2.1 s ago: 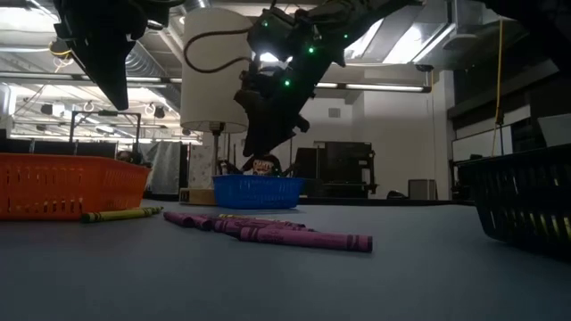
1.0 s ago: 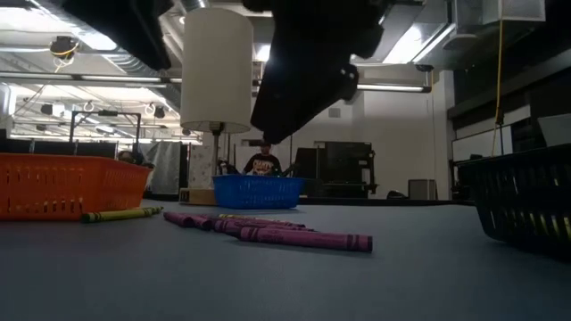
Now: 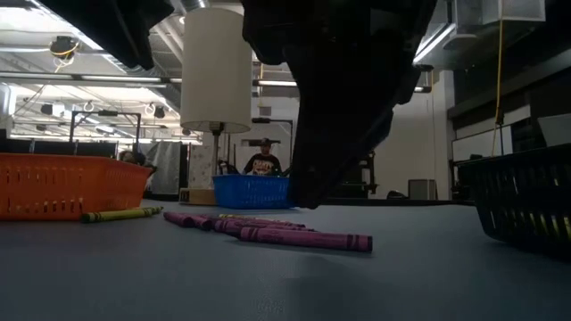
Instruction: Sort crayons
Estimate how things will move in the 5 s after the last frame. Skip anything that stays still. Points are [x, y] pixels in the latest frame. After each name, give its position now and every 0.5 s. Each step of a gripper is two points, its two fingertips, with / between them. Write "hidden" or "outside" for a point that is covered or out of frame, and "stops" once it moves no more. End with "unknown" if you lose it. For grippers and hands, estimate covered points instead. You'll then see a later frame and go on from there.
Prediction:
purple crayon: [300, 238] [300, 238] [300, 238] [299, 238] [297, 239] [295, 238] [294, 235] [254, 183] [250, 128] [260, 143] hidden
robot's left gripper: [154, 67]/[141, 61] [67, 49]/[34, 30] outside outside outside outside [5, 13]/outside [150, 59]/[146, 56] [165, 103]/[163, 101] [147, 154]/[146, 153] [159, 154]/[159, 153]
robot's right gripper: [321, 222]/[327, 221] [334, 232]/[339, 229] [358, 237]/[359, 231] [360, 236]/[363, 230] [338, 264]/[344, 254] [339, 258]/[340, 258] [338, 245]/[338, 244] [286, 183]/[287, 183] [269, 131]/[269, 131] [274, 147]/[275, 146] [272, 150]/[275, 149]

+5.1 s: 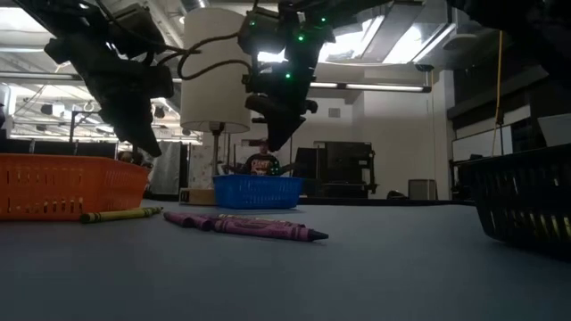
yellow crayon: [255, 220] [255, 220] [255, 220] [255, 220] [255, 220] [255, 220] [255, 220] [255, 220] [261, 220] [271, 220] [275, 220]
purple crayon: [269, 230] [269, 230] [269, 230] [269, 230] [269, 230] [269, 230] [269, 230] [269, 230] [269, 230] [265, 231] [254, 234]
purple crayon: [178, 218] [178, 218] [178, 218] [178, 218] [178, 218] [178, 218] [178, 218] [178, 218] [178, 218] [166, 219] [137, 221]
robot's right gripper: [272, 150]/[275, 149] [269, 150]/[276, 148] [266, 152]/[273, 151] [242, 140]/[250, 145] [251, 177]/[259, 177] [234, 188]/[245, 188] [246, 213]/[256, 211] [242, 211]/[252, 209] [243, 217]/[254, 214] [254, 227]/[264, 222] [256, 226]/[261, 223]

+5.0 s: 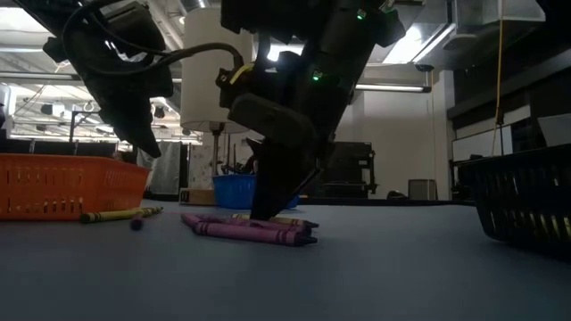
yellow crayon: [275, 220] [275, 207] [291, 149] [314, 91] hidden hidden hidden hidden hidden hidden hidden
robot's left gripper: [159, 155]/[159, 154] [159, 155]/[158, 154] [176, 142]/[176, 141] [209, 81]/[208, 80] [247, 35]/[239, 24] [261, 69]/[246, 57] [239, 118]/[220, 114] [214, 177]/[197, 178] [212, 212]/[196, 215] stops
robot's right gripper: [256, 226]/[261, 223] [258, 224]/[260, 223] [261, 156]/[262, 156] [368, 66]/[367, 68] outside outside outside outside outside outside outside

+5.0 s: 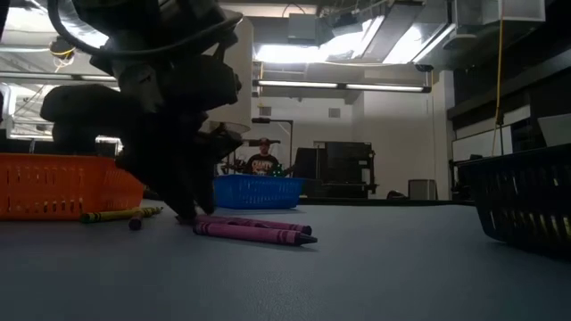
purple crayon: [198, 221] [201, 221] [206, 221] [222, 208] [284, 144] [283, 145] [281, 152] [282, 152] hidden hidden hidden
purple crayon: [261, 226] [265, 225] [289, 223] [337, 217] [356, 215] [361, 214] stops
purple crayon: [230, 222] [232, 222] [248, 220] [282, 217] [300, 216] stops
robot's left gripper: [211, 211]/[193, 212] [195, 220]/[179, 222] [185, 221]/[184, 221] [195, 213]/[194, 214] [265, 144]/[265, 144] [276, 145]/[276, 145] [263, 152]/[263, 152] [266, 151]/[266, 151] [264, 151]/[266, 151] [278, 142]/[279, 140] [237, 93]/[235, 89]
robot's right gripper: outside outside outside outside outside [454, 5]/[439, 9] [420, 102]/[416, 97] [388, 136]/[385, 132] [370, 139]/[370, 135] [364, 139]/[365, 135] [373, 199]/[374, 195]

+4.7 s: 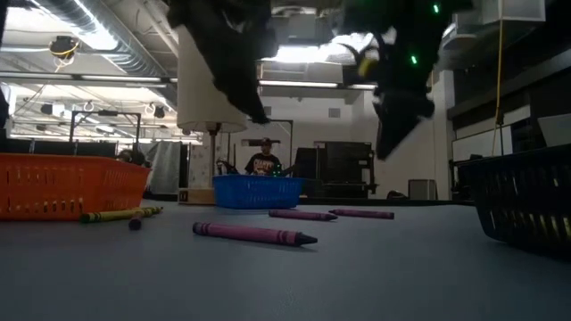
purple crayon: [361, 214] [361, 214] [361, 214] [361, 214] [359, 214] [327, 184] [277, 134] [267, 131] hidden hidden hidden
robot's left gripper: [266, 123]/[265, 120] [207, 93]/[204, 88] [174, 106]/[171, 100] stops
robot's right gripper: [378, 158]/[377, 152] [358, 199]/[360, 196] [352, 208]/[355, 204] [352, 218]/[355, 214] [350, 215]/[351, 215] [327, 196]/[328, 195] [273, 132]/[274, 132] [261, 123]/[262, 123] [261, 136]/[263, 135] [261, 138]/[271, 138] [247, 144]/[254, 153]

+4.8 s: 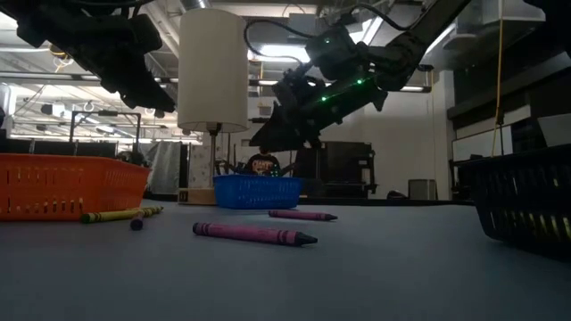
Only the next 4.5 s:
purple crayon: [302, 215] [301, 215] [300, 215] [296, 215] [294, 215] [295, 215] [297, 216] [281, 199] [257, 164] [257, 148]
robot's right gripper: [252, 140]/[260, 147] [256, 166]/[264, 171] [266, 218]/[275, 214] [260, 211]/[270, 208] [256, 192]/[268, 189] [275, 216]/[289, 212] [278, 217]/[283, 216] [273, 212]/[275, 212] [234, 147]/[235, 147] [246, 146]/[248, 146]

